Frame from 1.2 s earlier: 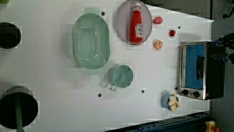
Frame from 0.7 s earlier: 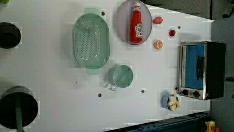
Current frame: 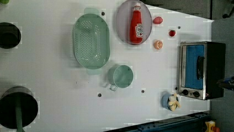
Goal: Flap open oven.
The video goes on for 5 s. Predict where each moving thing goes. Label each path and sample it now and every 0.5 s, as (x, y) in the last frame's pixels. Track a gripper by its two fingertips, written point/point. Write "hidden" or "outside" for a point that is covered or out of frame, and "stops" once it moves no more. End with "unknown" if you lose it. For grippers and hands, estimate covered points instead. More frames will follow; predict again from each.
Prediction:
blue oven door with black handle: (194, 67) (194, 67) (194, 67) (194, 67) (194, 67) (194, 67) (192, 67) (188, 67) (184, 67) (180, 67) (176, 67)
robot gripper: (218, 85)/(218, 82) (217, 84)/(217, 81) (217, 79)/(217, 77) (218, 74)/(218, 72) (208, 72)/(208, 71) (202, 71)/(202, 69) (197, 71)/(198, 69) (190, 70)/(190, 68) (182, 69)/(182, 67) (175, 68)/(175, 66) (170, 67)/(170, 65)

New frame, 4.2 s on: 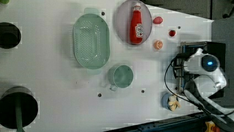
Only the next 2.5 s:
blue oven door with black handle: (182, 67) (178, 67) (175, 66) stops
robot gripper: (178, 68)/(178, 66) (173, 67)/(173, 65) (167, 66)/(167, 64) (176, 67)/(176, 65) (194, 70)/(193, 68) (209, 73)/(208, 70)

